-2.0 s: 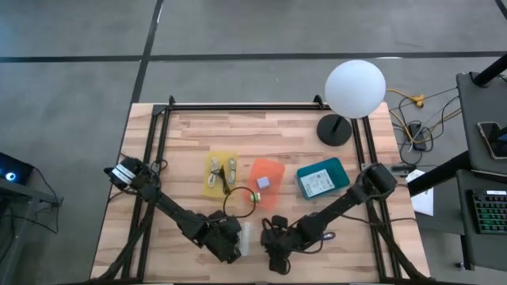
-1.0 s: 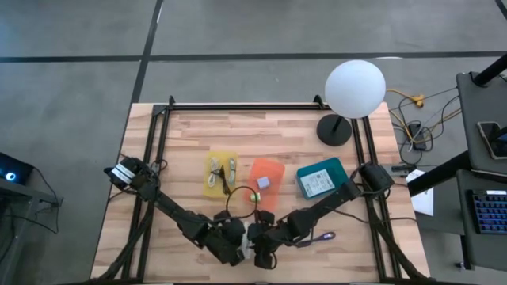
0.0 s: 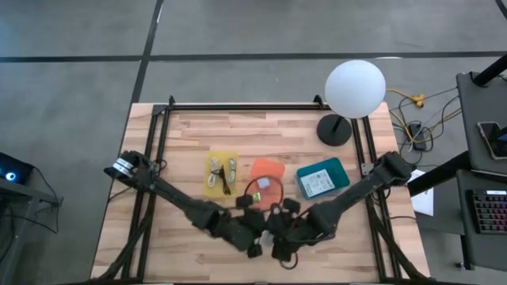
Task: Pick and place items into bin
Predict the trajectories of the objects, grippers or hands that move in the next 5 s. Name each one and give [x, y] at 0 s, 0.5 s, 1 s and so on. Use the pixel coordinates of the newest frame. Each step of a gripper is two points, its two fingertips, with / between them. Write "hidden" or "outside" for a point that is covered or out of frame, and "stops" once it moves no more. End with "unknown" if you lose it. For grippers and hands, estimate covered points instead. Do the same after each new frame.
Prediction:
white booklet with pen picture: [269, 237] [286, 209] [289, 199] [290, 199] [290, 199] [289, 199] [289, 198] [288, 193] [290, 191] [293, 190] [312, 183]
robot's left gripper: [270, 225]/[270, 227] [297, 186]/[297, 188] [294, 182]/[294, 184] [269, 203]/[269, 204] [234, 195]/[235, 197] [218, 189]/[219, 190] stops
robot's right gripper: [268, 229]/[270, 222] [303, 191]/[308, 185] [318, 196]/[324, 191] [303, 224]/[308, 215] [290, 218]/[300, 208] [283, 211]/[293, 201] [280, 215]/[289, 204] [282, 202]/[290, 194] [288, 195]/[290, 193] [289, 187]/[290, 187] [318, 178]/[319, 178]

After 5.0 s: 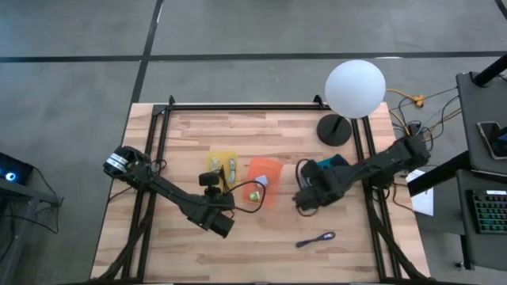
white booklet with pen picture: [312, 183] [318, 182] [320, 182] [320, 182] [321, 182] [321, 183] [324, 187] [326, 190] stops
teal bin: [325, 176] [325, 176] [325, 176] [325, 176] [325, 177] [325, 178] [326, 184] stops
white leaflet with text: hidden [319, 181] [319, 182] [319, 182] [319, 182] [319, 182] hidden hidden [325, 194] stops
robot's left gripper: [221, 192]/[221, 193] [231, 202]/[232, 203] [238, 206]/[239, 206] [239, 202]/[243, 206] [240, 201]/[243, 207] [239, 198]/[243, 204] stops
robot's right gripper: [318, 178]/[319, 178] [324, 176]/[324, 175] [328, 178]/[328, 176] [325, 182]/[324, 176] [325, 198]/[328, 189] [315, 190]/[319, 187] [328, 206]/[331, 201] [347, 189]/[352, 185] [360, 186]/[360, 186] [353, 186]/[353, 186] [347, 185]/[347, 185]

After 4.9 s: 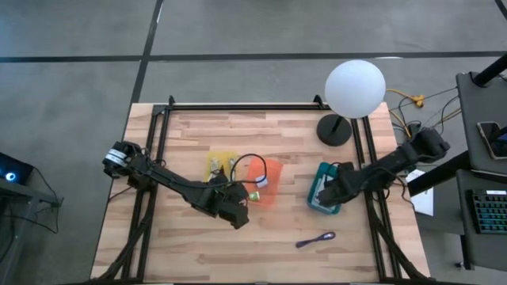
purple cable: [316, 239] [316, 239] [316, 239] hidden hidden hidden hidden [232, 194] [224, 183] [218, 176] [218, 177]
robot's left gripper: [240, 196]/[243, 202] [239, 196]/[243, 202] [239, 196]/[242, 202] [238, 201]/[241, 207] [235, 210]/[238, 216] [232, 216]/[235, 222] [224, 213]/[228, 219] [211, 198]/[216, 203] [203, 201]/[207, 208] [197, 193]/[201, 200] [192, 189]/[195, 196]
robot's right gripper: [351, 186]/[351, 186] [335, 174]/[335, 174] [317, 218]/[317, 215] [315, 247]/[311, 235] [308, 252]/[305, 241] [306, 250]/[303, 241] [293, 237]/[293, 237] [242, 209]/[242, 209] [215, 158]/[215, 158] [220, 165]/[222, 165] [221, 161]/[228, 155]

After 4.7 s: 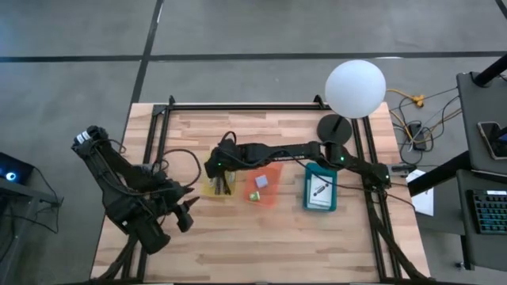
robot's left gripper: [195, 191]/[199, 197] [191, 188]/[195, 195] [206, 193]/[208, 201] [217, 209]/[217, 217] [217, 226]/[216, 234] [224, 221]/[219, 229] [215, 177]/[212, 184] [216, 157]/[213, 163] [202, 152]/[201, 158] [201, 159]/[200, 165] [201, 159]/[200, 165]
robot's right gripper: [219, 164]/[224, 162] [223, 168]/[229, 160] [257, 198]/[261, 191] [297, 194]/[301, 189] [303, 194]/[305, 189] [309, 203]/[307, 198] [327, 185]/[324, 181] [321, 173]/[319, 168] [326, 177]/[323, 172] stops

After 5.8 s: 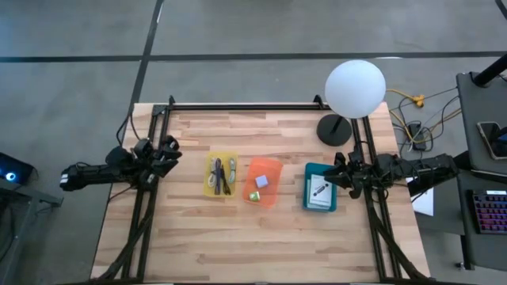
robot's left gripper: [184, 155]/[181, 161] [186, 156]/[183, 162] [192, 158]/[189, 164] [196, 160]/[194, 165] stops
robot's right gripper: [323, 178]/[321, 174] [322, 176]/[321, 172] [322, 176]/[321, 172] [321, 163]/[320, 159] stops

